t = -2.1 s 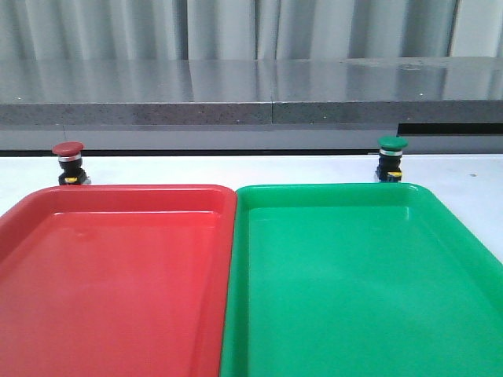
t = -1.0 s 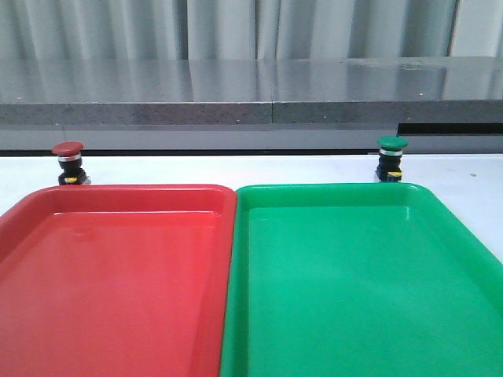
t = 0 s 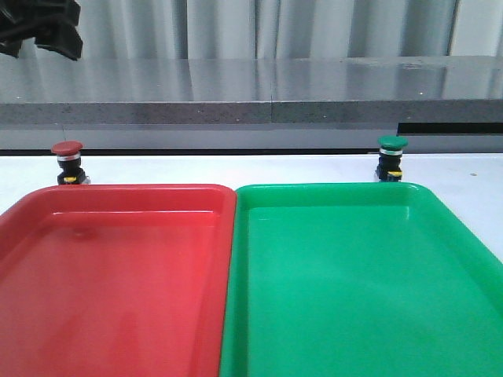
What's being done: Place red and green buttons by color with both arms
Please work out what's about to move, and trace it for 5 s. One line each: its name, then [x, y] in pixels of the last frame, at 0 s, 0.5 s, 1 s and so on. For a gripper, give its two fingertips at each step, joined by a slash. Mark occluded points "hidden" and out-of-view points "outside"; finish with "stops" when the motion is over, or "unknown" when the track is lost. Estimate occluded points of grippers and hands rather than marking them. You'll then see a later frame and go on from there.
red push button: [71, 167] [71, 167] [71, 167] [70, 166] [69, 159] [52, 90] [97, 137] [106, 175] [107, 203] [104, 210] [113, 212]
robot's left gripper: [34, 54]/[79, 54] [56, 107]/[99, 105] [63, 143]/[105, 141] [69, 157]/[103, 155] [71, 145]/[93, 144] [47, 70]/[73, 65] [90, 115]/[117, 106] [104, 155]/[129, 148] [108, 194]/[134, 188] [100, 198]/[142, 189] [98, 199]/[143, 189]

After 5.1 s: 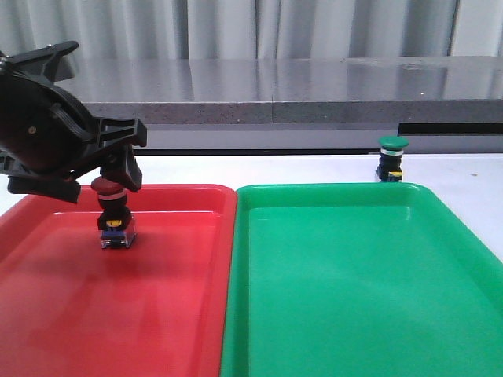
robot's left gripper: [98, 198]/[143, 188] [91, 144]/[137, 131] outside outside stops

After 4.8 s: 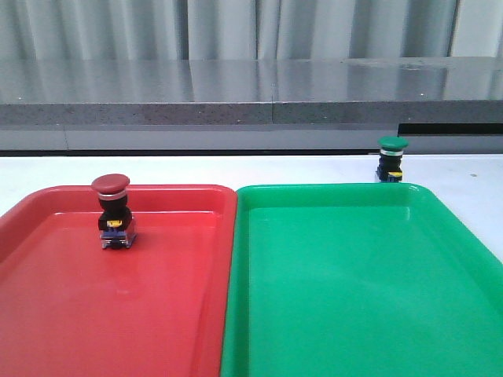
green push button: [391, 162] [391, 162] [391, 162] [391, 162] [391, 162] [391, 162] [391, 162] [392, 161] [395, 113] [382, 134] [363, 162]
robot's right gripper: outside outside outside outside [432, 76]/[451, 75] [383, 100]/[432, 97] [371, 152]/[417, 148] [380, 158]/[406, 156] [383, 109]/[409, 107] [361, 111]/[390, 110] [343, 154]/[374, 155]

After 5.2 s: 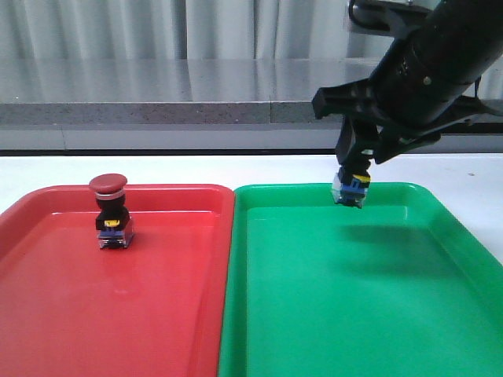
green push button: [355, 172] [354, 206] [355, 208] stops
robot's right gripper: [340, 156]/[371, 157] [339, 195]/[369, 195] [341, 210]/[379, 209] [339, 189]/[383, 189] [357, 26]/[404, 27] outside outside stops

